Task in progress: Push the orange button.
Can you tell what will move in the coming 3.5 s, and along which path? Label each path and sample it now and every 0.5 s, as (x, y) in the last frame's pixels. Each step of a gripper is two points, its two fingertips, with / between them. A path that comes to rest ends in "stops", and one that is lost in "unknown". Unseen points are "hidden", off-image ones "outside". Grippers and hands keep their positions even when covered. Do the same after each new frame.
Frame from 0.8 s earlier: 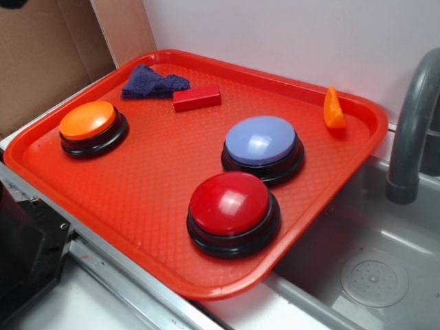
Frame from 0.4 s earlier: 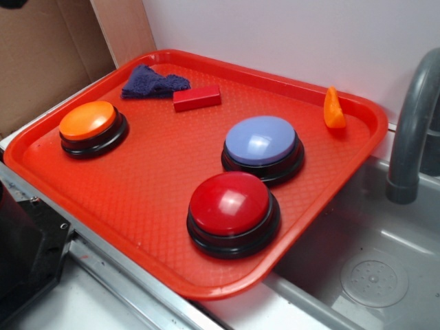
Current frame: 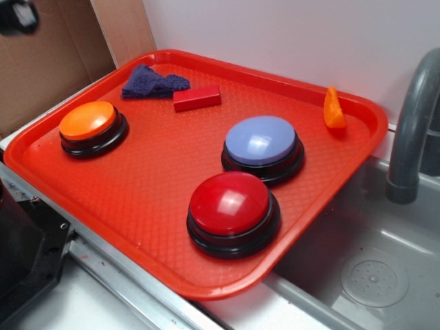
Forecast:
robot's right gripper: outside/(32, 40) (32, 76)/(73, 79) (65, 91)/(103, 98) (63, 93)/(100, 99) (72, 104)/(108, 110) (77, 106)/(113, 112) (53, 94)/(90, 95) (46, 89)/(81, 85)

